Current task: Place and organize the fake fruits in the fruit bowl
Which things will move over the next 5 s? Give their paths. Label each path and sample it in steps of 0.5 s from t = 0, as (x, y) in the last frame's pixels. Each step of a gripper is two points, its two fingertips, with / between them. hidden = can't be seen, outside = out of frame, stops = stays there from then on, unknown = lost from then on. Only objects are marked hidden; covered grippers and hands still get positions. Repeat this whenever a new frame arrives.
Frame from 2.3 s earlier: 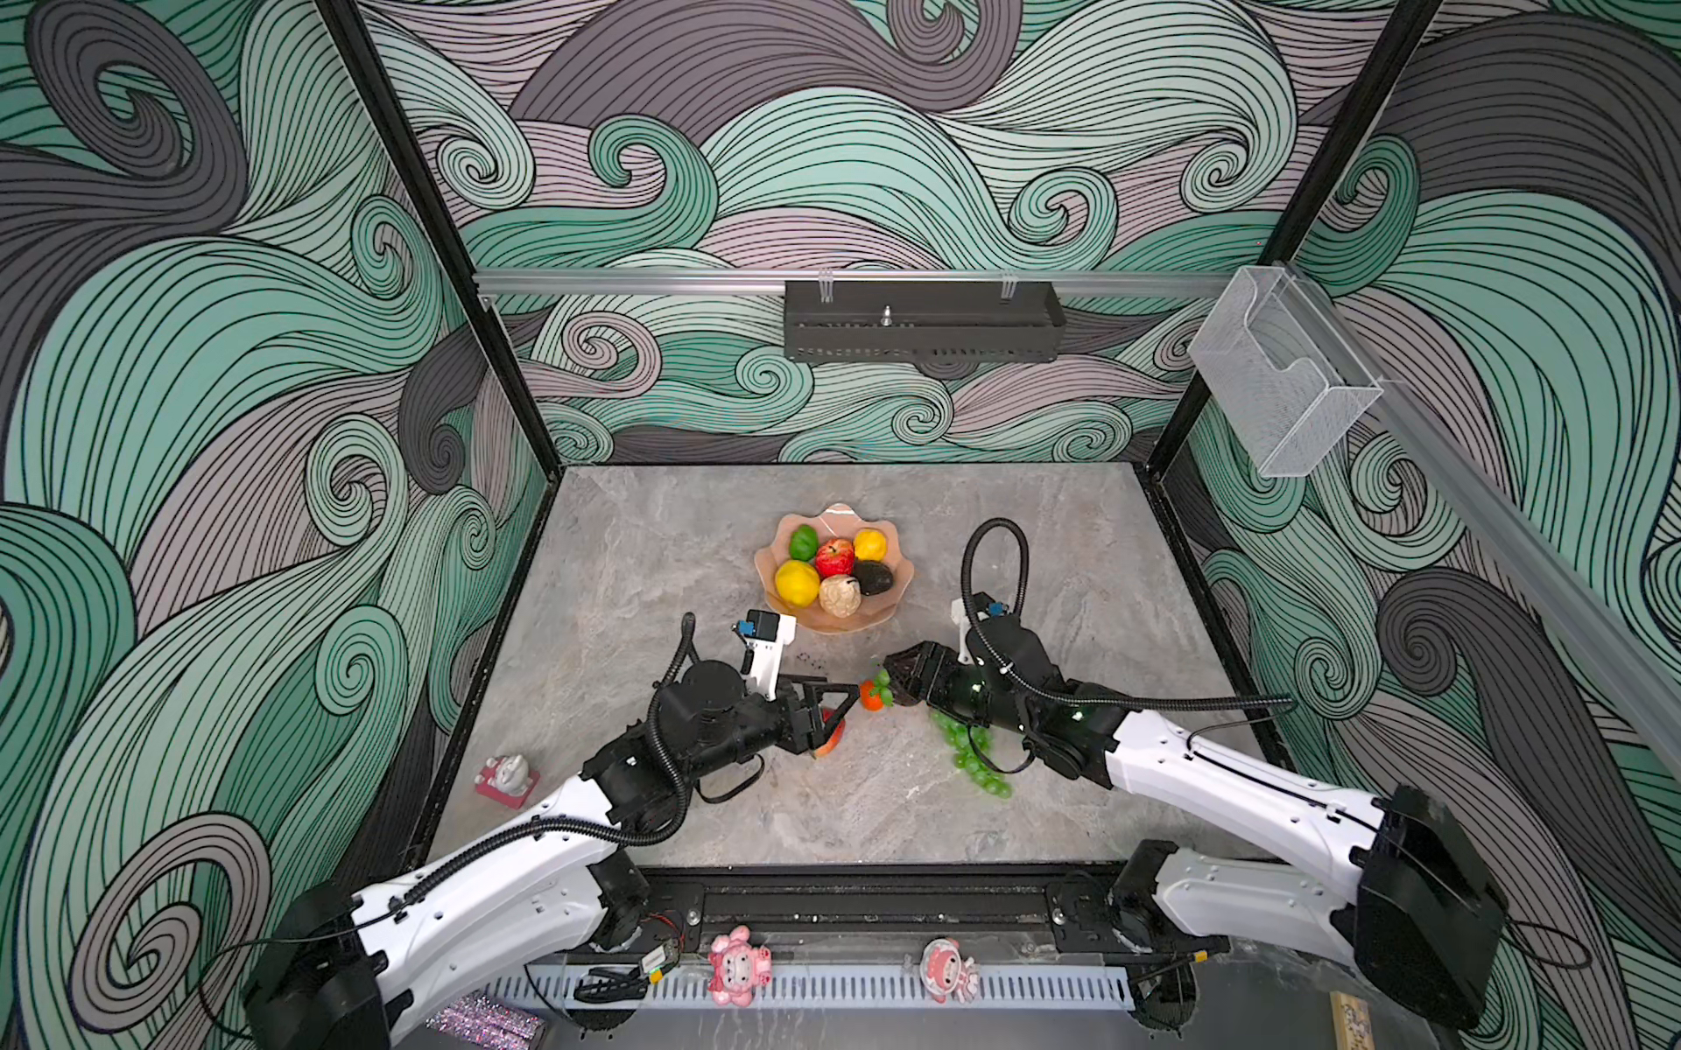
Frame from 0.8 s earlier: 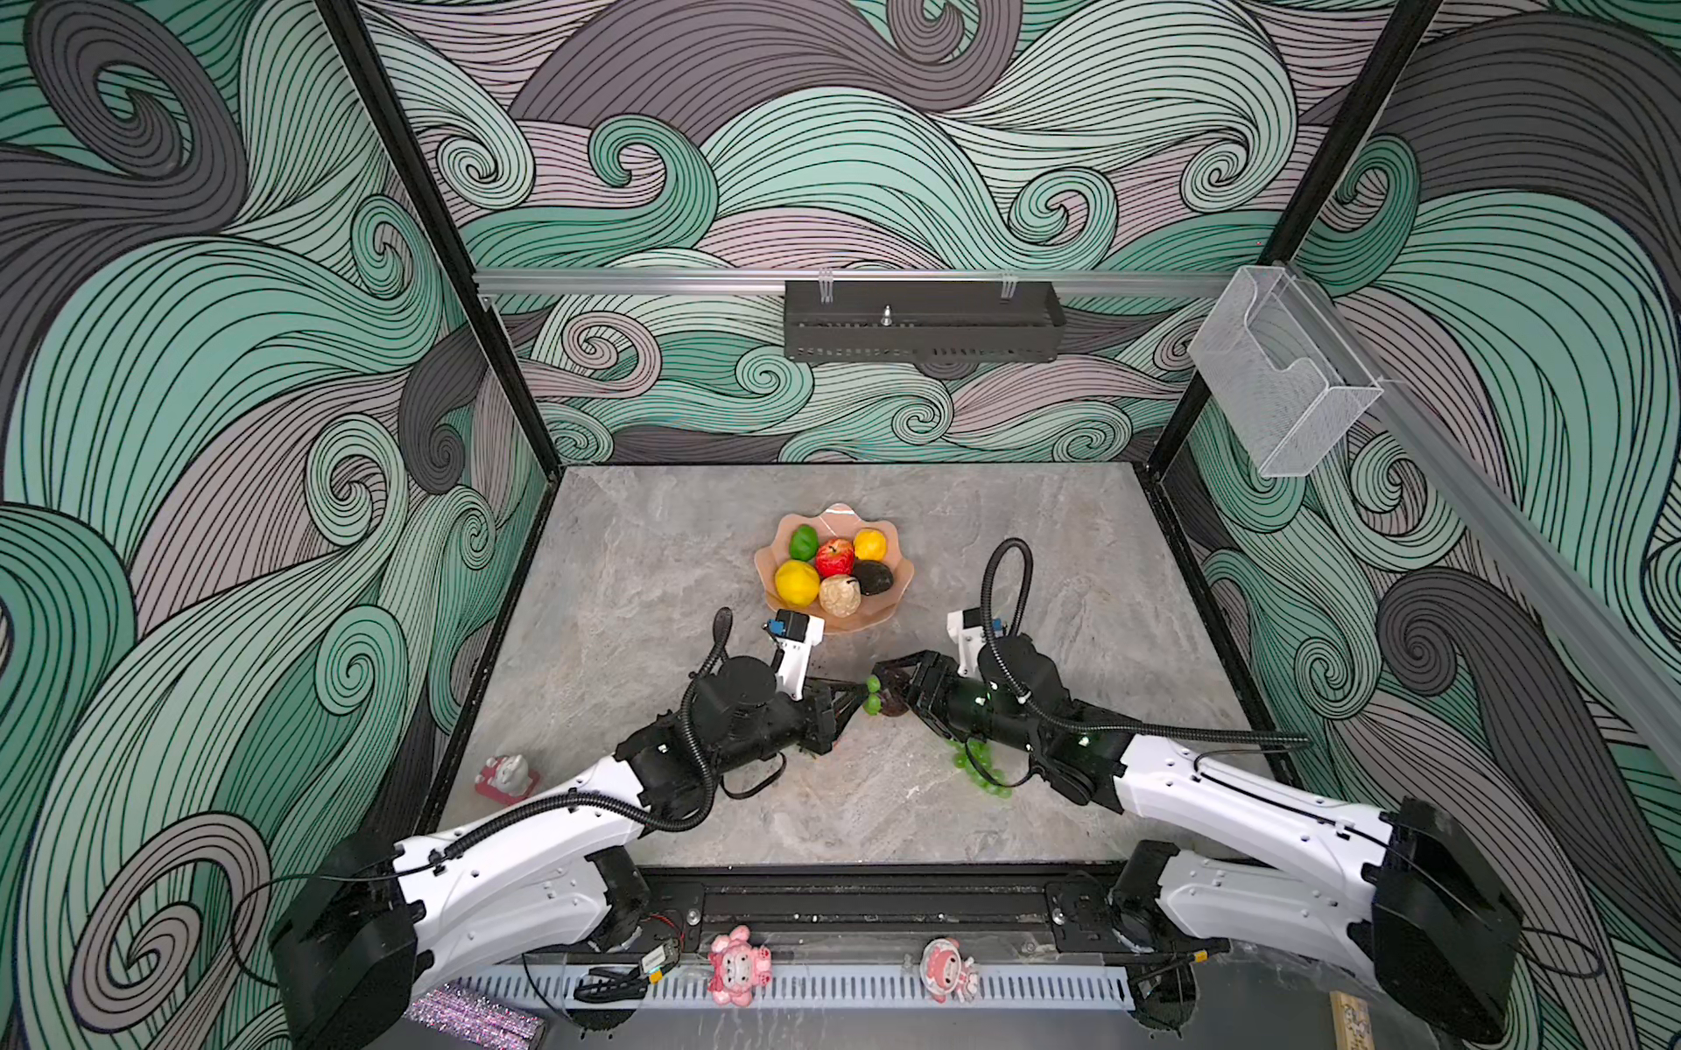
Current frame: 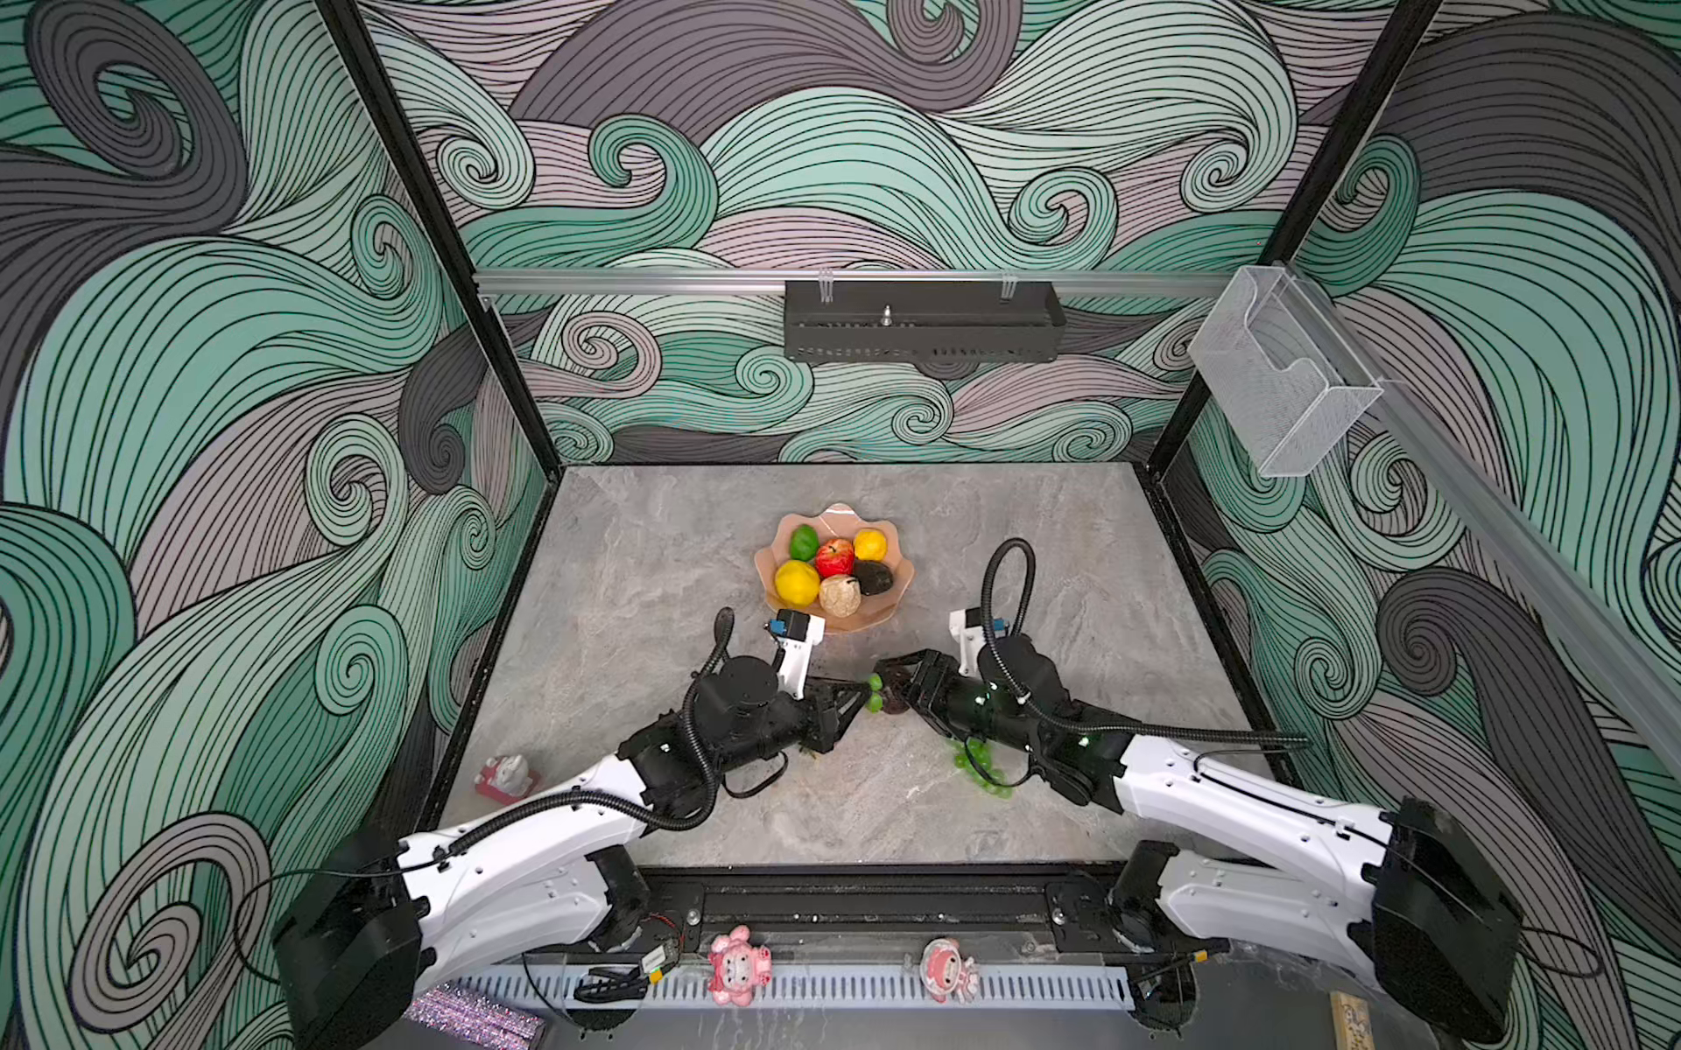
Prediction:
dark mangosteen with green cap: (888, 696) (888, 694) (888, 693) (880, 667) hidden hidden (838, 516) stops
robot's left gripper: (857, 688)/(871, 692) (859, 691)/(872, 695) (862, 692)/(867, 694) (848, 663)/(852, 664) (823, 550)/(827, 551) (824, 501)/(828, 502) (829, 496)/(832, 497) (827, 508)/(834, 510) (823, 508)/(841, 514) (819, 498)/(847, 505) (763, 556)/(807, 559)
robot's right gripper: (877, 669)/(896, 688) (880, 665)/(899, 684) (879, 665)/(898, 684) (912, 656)/(950, 680) (966, 687)/(1016, 697) (957, 713)/(1011, 708) (951, 712)/(1005, 708) (950, 712)/(1002, 710) (948, 712)/(999, 711) (945, 715)/(997, 714) (918, 716)/(970, 712)

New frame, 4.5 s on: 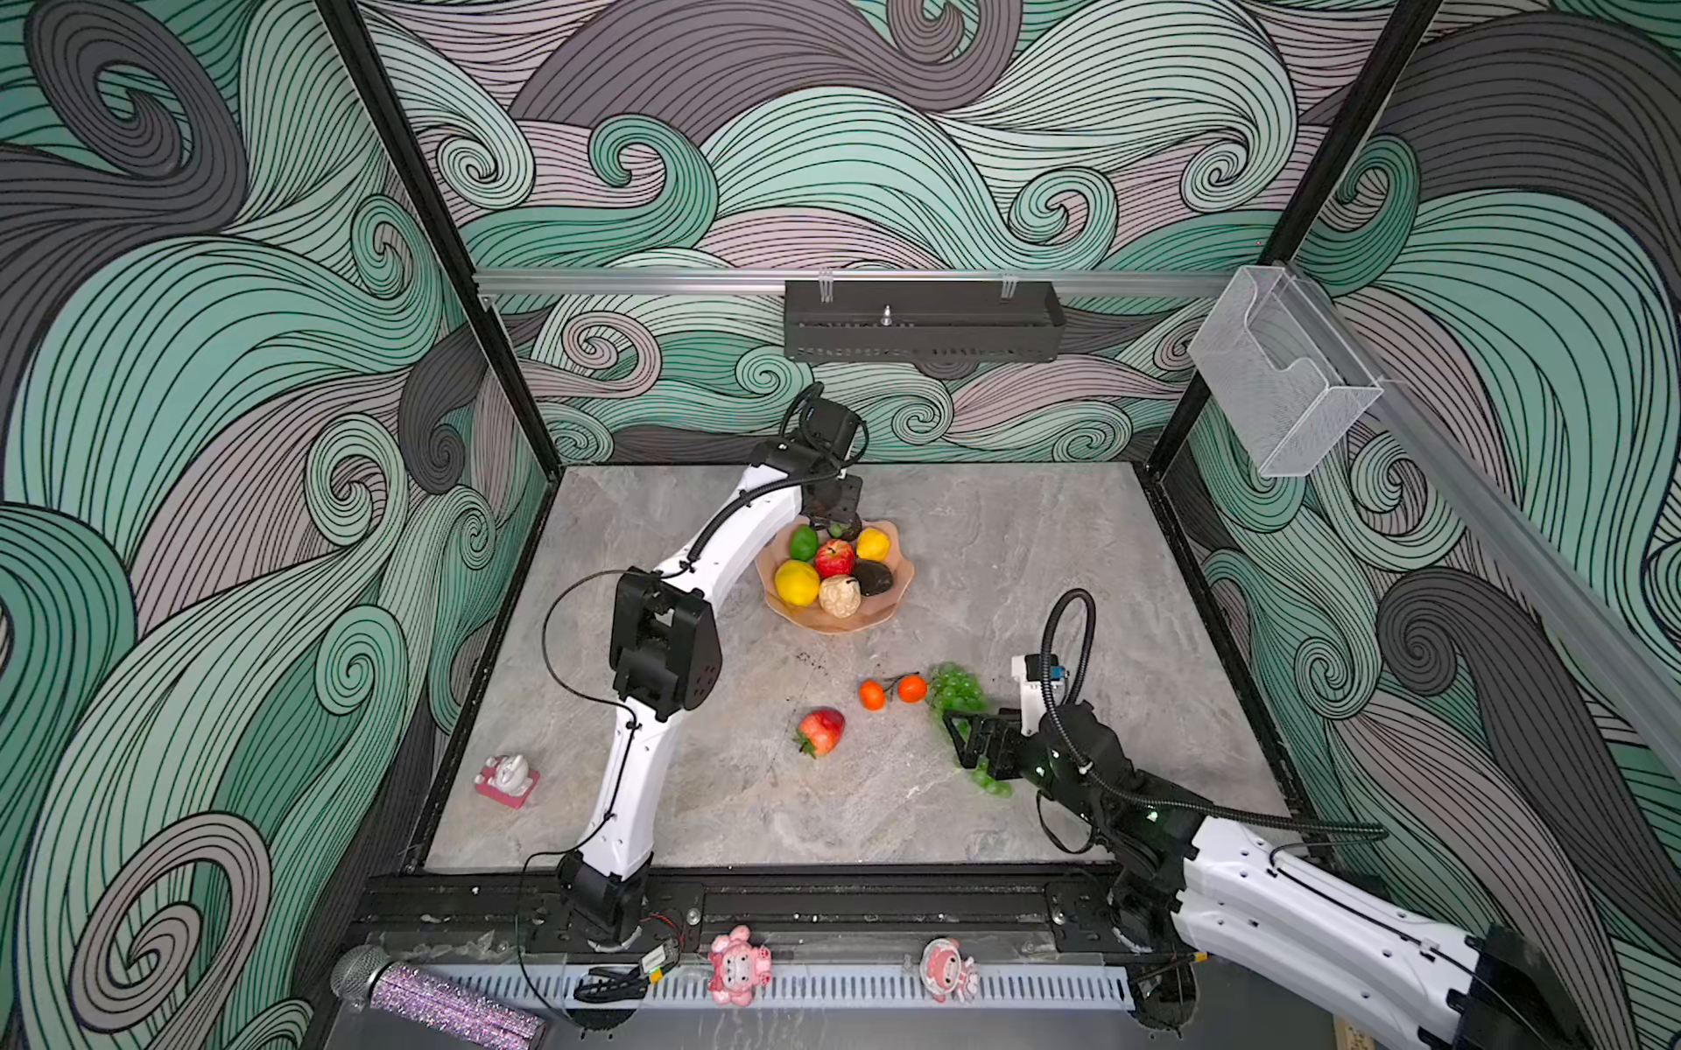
robot's left gripper: (818, 497)/(847, 504) (755, 563)/(801, 565) (671, 674)/(726, 665) (648, 690)/(706, 682) (649, 693)/(708, 687) (651, 694)/(711, 688) (652, 694)/(712, 688) (682, 697)/(732, 693) (751, 702)/(777, 698) (790, 706)/(807, 704) (779, 697)/(800, 695)
robot's right gripper: (945, 715)/(997, 714) (913, 719)/(964, 713) (857, 750)/(910, 725) (843, 759)/(896, 731) (807, 737)/(858, 704) (792, 736)/(834, 703) (795, 736)/(823, 711) (801, 737)/(827, 714) (804, 747)/(829, 725) stops

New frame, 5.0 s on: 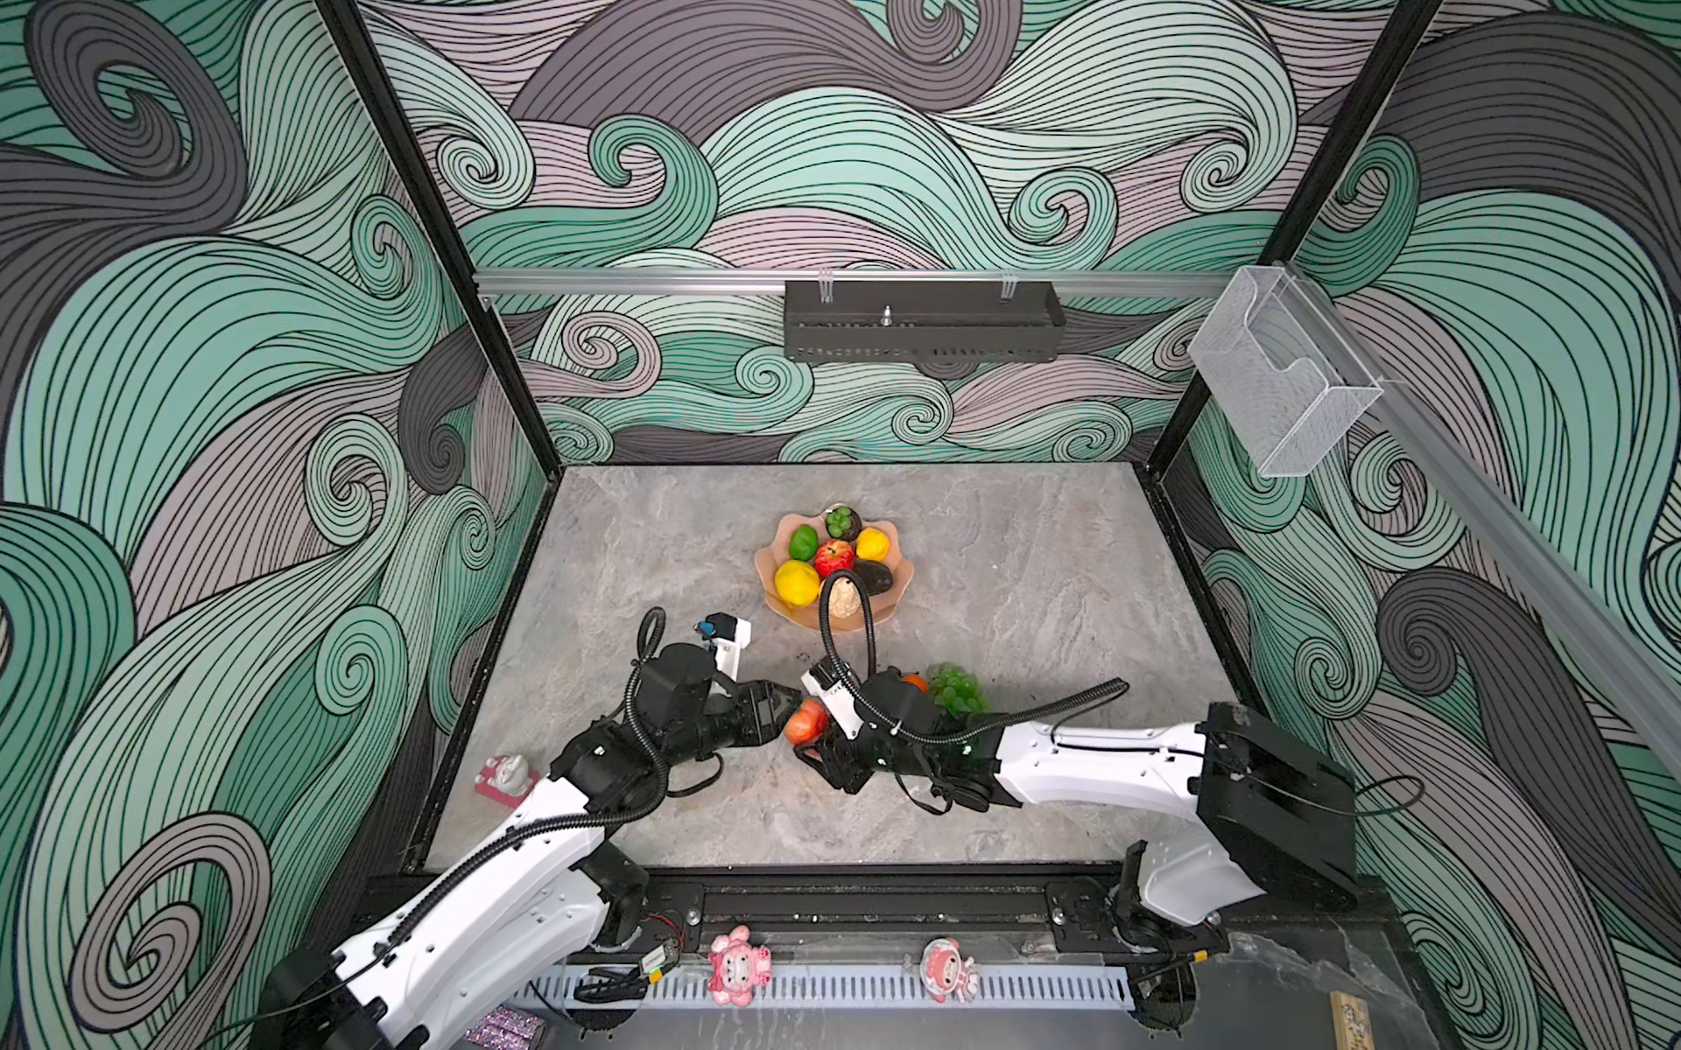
red strawberry: (806, 724) (801, 727) (801, 727) (806, 682) (811, 637) (815, 600) (816, 592) (808, 587) (793, 572) (770, 530) (771, 542)
robot's left gripper: (781, 699)/(801, 697) (776, 686)/(789, 685) (787, 701)/(795, 700) (794, 697)/(796, 696) (788, 647)/(790, 647) (813, 564)/(815, 564) (814, 560)/(816, 559) (808, 560)/(811, 560) (780, 539)/(782, 539) (761, 499)/(764, 498) (769, 515)/(771, 514)
robot's right gripper: (797, 752)/(819, 730) (794, 758)/(815, 735) (795, 758)/(815, 734) (796, 755)/(821, 729) (833, 724)/(885, 683) (918, 725)/(979, 691) stops

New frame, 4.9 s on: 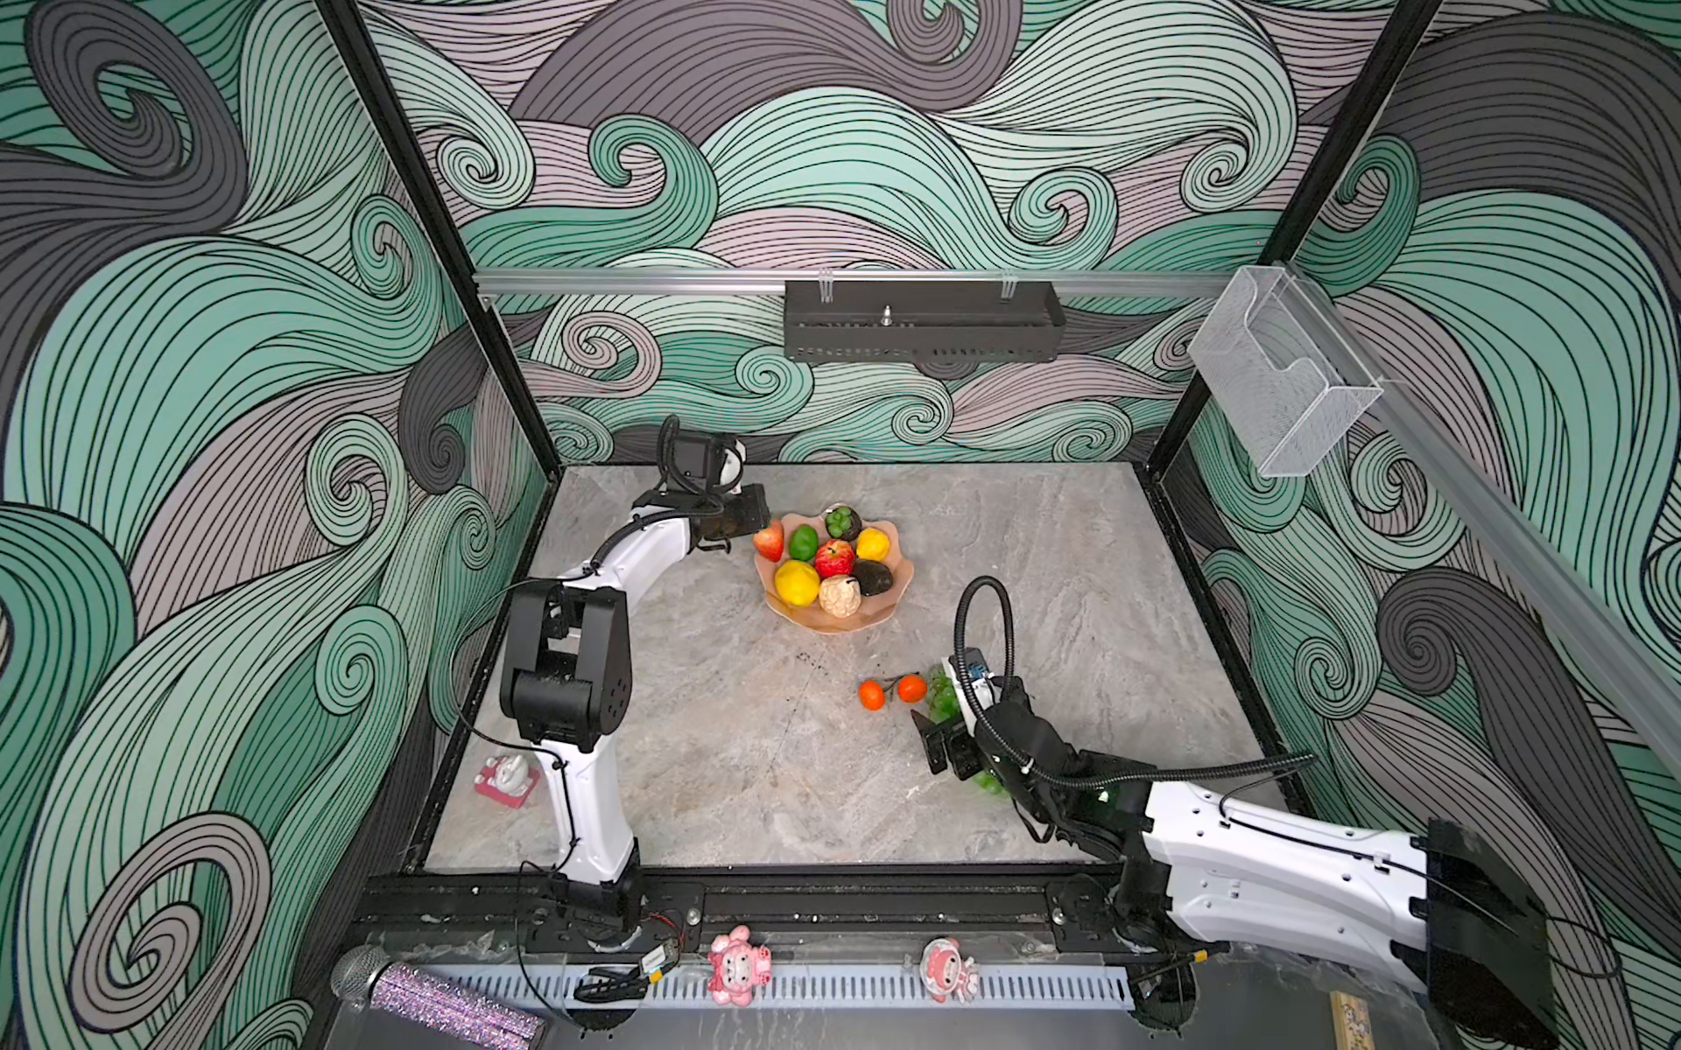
robot's left gripper: (766, 513)/(768, 512) (769, 523)/(775, 522) (748, 514)/(772, 508) (683, 574)/(721, 554) (688, 663)/(725, 645) (697, 670)/(735, 658) (697, 669)/(737, 657) (697, 669)/(739, 658) (697, 669)/(739, 658) (715, 672)/(752, 661) (781, 681)/(808, 681)
robot's right gripper: (914, 714)/(974, 681) (913, 714)/(974, 681) (913, 716)/(973, 682) (916, 701)/(979, 677) (906, 696)/(958, 682) (895, 685)/(934, 681) (895, 685)/(927, 683) (895, 683)/(924, 682) (896, 680)/(920, 678) (890, 674)/(911, 671) (869, 675)/(889, 669)

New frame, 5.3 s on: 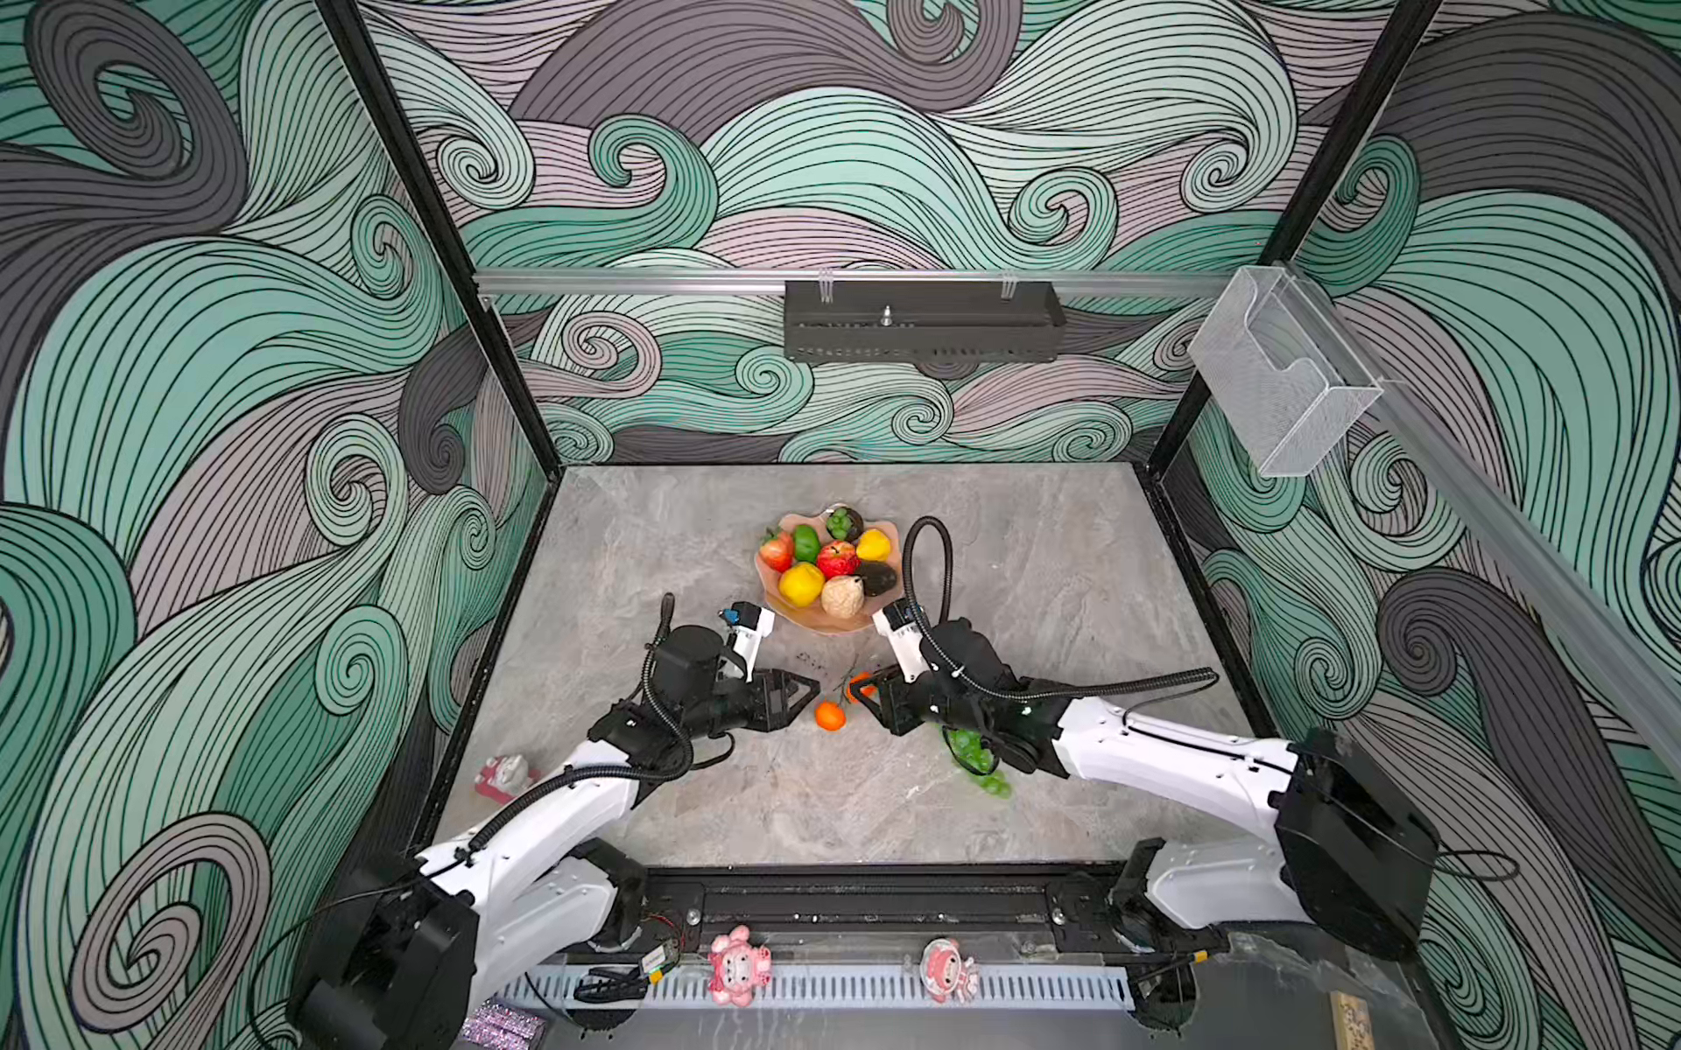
pair of small oranges on a stem: (848, 703) (834, 718) (825, 729) (827, 725) (823, 698) (804, 606) (801, 572) (818, 563) stops
robot's left gripper: (798, 686)/(819, 688) (814, 673)/(834, 677) (824, 683)/(835, 684) (830, 686)/(833, 686) (827, 656)/(829, 656) (807, 563)/(809, 563) (842, 514)/(844, 515) (861, 513)/(862, 515) (858, 530)/(859, 532) (857, 528)/(862, 535) (848, 508)/(867, 526)
robot's right gripper: (853, 689)/(871, 680) (835, 714)/(850, 699) (828, 721)/(844, 705) (829, 720)/(845, 704) (834, 721)/(878, 684) (926, 694)/(986, 669) (942, 698)/(1002, 675) (948, 692)/(1008, 670) stops

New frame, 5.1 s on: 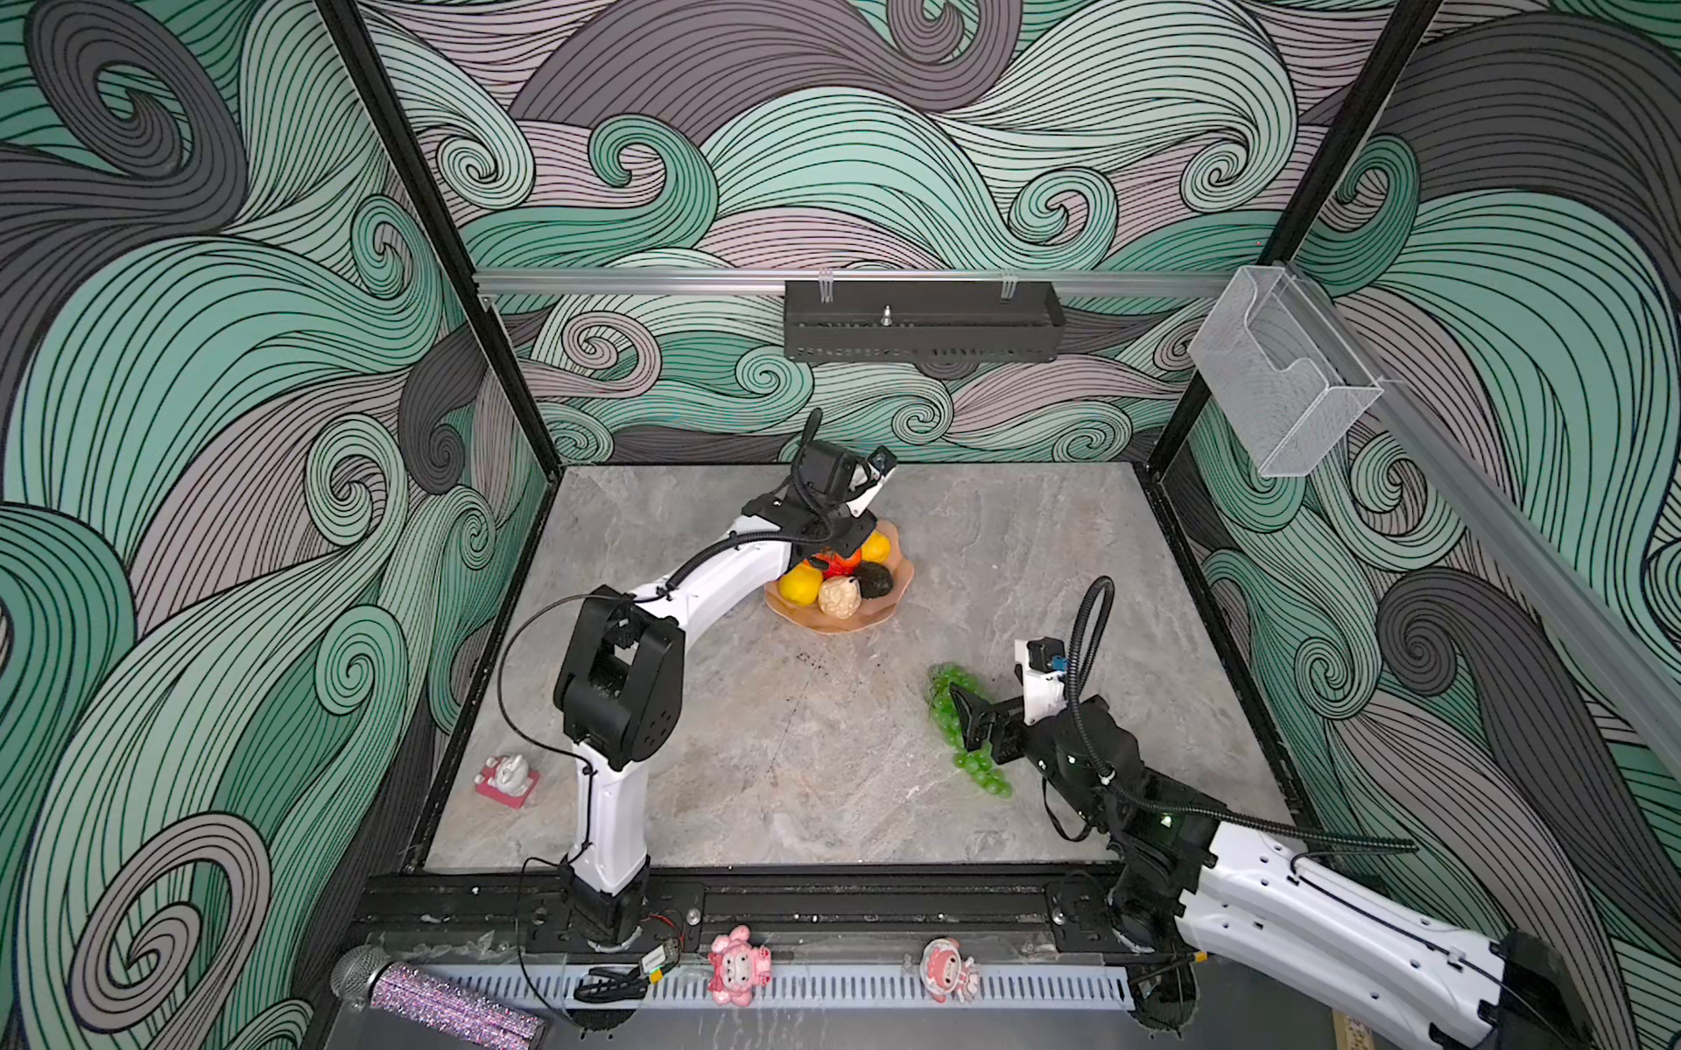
green grape bunch: (967, 730) (967, 730) (967, 730) (967, 730) (974, 731) (980, 732) (987, 733) (1003, 735) (1020, 737) stops
robot's left gripper: (846, 502)/(867, 521) (768, 529)/(813, 539) (684, 650)/(741, 645) (674, 661)/(732, 656) stops
robot's right gripper: (952, 687)/(1013, 670) (935, 689)/(988, 677) (884, 713)/(930, 700) (872, 723)/(914, 710) (887, 734)/(926, 723) (924, 713)/(959, 704) (959, 699)/(993, 694) (997, 703)/(1035, 704) (1000, 692)/(1049, 695) (1048, 665)/(1096, 682) (1069, 686)/(1097, 717)

